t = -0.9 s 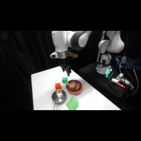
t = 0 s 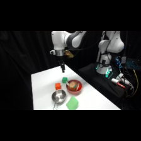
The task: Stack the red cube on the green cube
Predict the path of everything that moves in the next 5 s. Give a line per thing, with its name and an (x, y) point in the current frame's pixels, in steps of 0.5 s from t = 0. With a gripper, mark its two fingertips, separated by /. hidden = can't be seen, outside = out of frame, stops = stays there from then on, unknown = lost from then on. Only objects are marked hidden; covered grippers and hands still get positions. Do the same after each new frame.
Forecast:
green cube: (65, 80) (65, 80) (65, 80) (65, 80) (64, 80) (64, 79) (63, 78) (61, 77) (58, 81) (57, 83) (57, 83)
gripper: (62, 68)/(63, 72) (63, 68)/(63, 73) (65, 73)/(64, 78) (65, 76)/(65, 81) (65, 78)/(65, 82) (65, 79)/(64, 81) (63, 77)/(63, 80) (61, 76)/(62, 79) (59, 80)/(60, 83) (58, 82)/(58, 85) (57, 81)/(57, 85)

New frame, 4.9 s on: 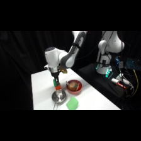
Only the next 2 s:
gripper: (57, 82)/(58, 85) (57, 82)/(58, 85) (57, 82)/(58, 85) (57, 80)/(58, 86) (56, 77)/(57, 83)

